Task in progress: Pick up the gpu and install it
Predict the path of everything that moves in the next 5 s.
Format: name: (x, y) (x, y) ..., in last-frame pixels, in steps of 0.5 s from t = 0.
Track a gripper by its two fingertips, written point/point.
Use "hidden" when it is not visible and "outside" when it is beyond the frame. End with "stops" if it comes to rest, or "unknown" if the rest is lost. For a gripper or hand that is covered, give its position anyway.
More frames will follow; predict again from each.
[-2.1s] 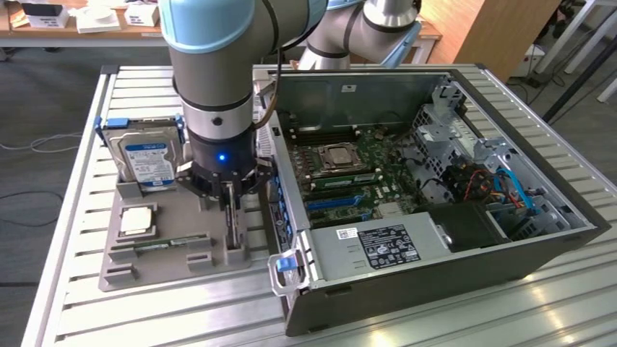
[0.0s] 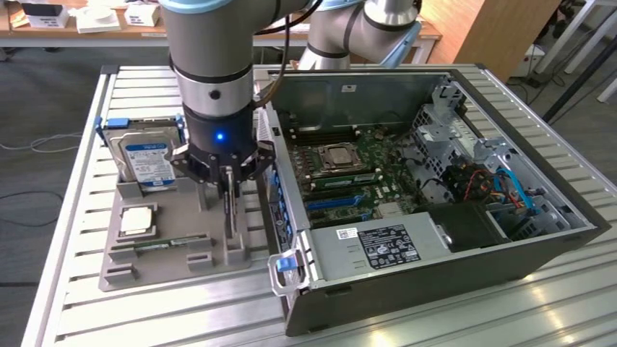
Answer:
graphics card: (230, 204) (230, 201) (229, 198) (229, 198) (228, 198) (228, 196) (228, 191) (228, 185) (228, 179) (227, 170) (226, 160)
gripper: (235, 193)/(223, 194) (235, 191)/(223, 191) (235, 187)/(222, 187) (235, 187)/(222, 187) (234, 187)/(222, 187) (234, 187)/(222, 187) (234, 183)/(222, 184) (234, 177)/(221, 177) (233, 170)/(221, 171) (233, 160)/(220, 161) (232, 151)/(219, 152)

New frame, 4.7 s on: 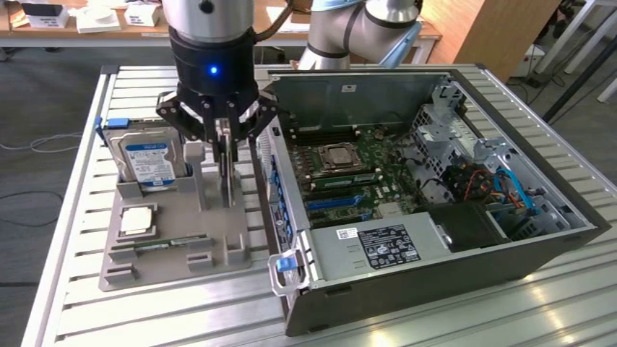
graphics card: (227, 166) (226, 156) (225, 146) (224, 136) (224, 126) (224, 124) (224, 122) (224, 122) (224, 118) (223, 112) (223, 105)
gripper: (233, 157)/(219, 157) (232, 148)/(218, 148) (232, 138)/(217, 139) (231, 129)/(216, 130) (230, 119)/(215, 119) (230, 115)/(215, 116) (230, 115)/(215, 116) (230, 115)/(215, 116) (231, 113)/(215, 113) (231, 103)/(215, 104) (231, 99)/(215, 99)

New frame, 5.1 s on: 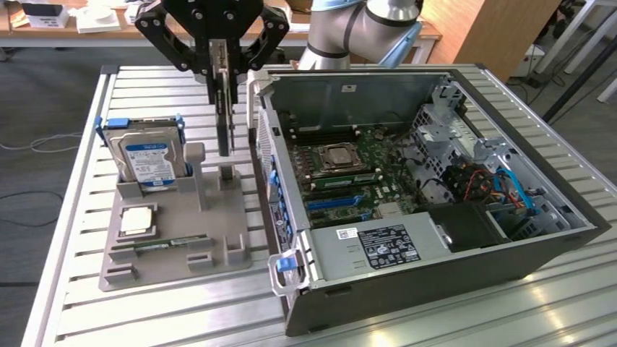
graphics card: (223, 104) (232, 104) (240, 103) (252, 103) (268, 101) (283, 101) (298, 100) (312, 99) (325, 99) (339, 98) (353, 98)
gripper: (231, 99)/(215, 99) (234, 98)/(218, 99) (244, 98)/(228, 98) (258, 97)/(242, 98) (273, 97)/(258, 97) (287, 96)/(272, 96) (301, 96)/(286, 96) (314, 95)/(300, 95) (329, 94)/(315, 95) (343, 94)/(329, 94) (357, 93)/(344, 93)

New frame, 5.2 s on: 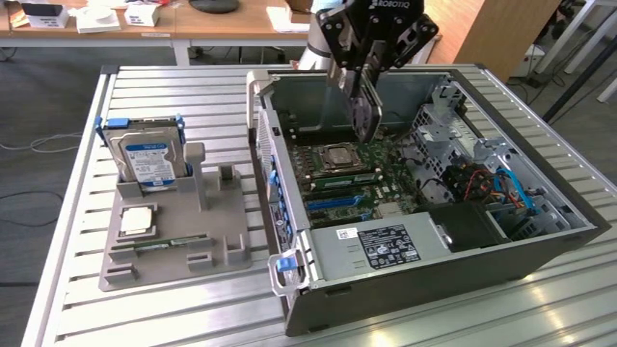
graphics card: (359, 97) (374, 97) (388, 96) (402, 95) (410, 95) stops
gripper: (363, 93)/(350, 93) (378, 92)/(365, 92) (392, 91)/(380, 91) (407, 90)/(396, 90) (419, 90)/(407, 90) stops

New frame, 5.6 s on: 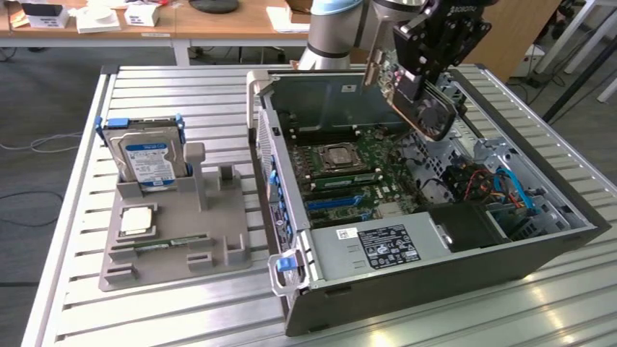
gripper: (420, 94)/(410, 96) (420, 95)/(411, 98) (420, 96)/(412, 99) (421, 97)/(414, 101) (422, 98)/(416, 102) (424, 99)/(418, 104) (425, 100)/(420, 106) (427, 102)/(423, 107) (429, 103)/(426, 108) stops

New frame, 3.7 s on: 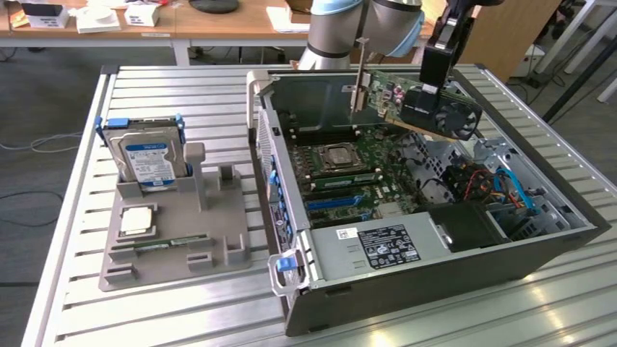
graphics card: (416, 102) (417, 103) (418, 104) (419, 104) (420, 105) (418, 105) (414, 105) (411, 104) (407, 103) stops
gripper: (427, 102)/(424, 108) (429, 103)/(427, 109) (431, 104)/(429, 110) (431, 104)/(429, 110) (430, 104)/(429, 110) (428, 104)/(426, 110) (424, 102)/(423, 109) (421, 101)/(420, 108) (419, 100)/(418, 107) stops

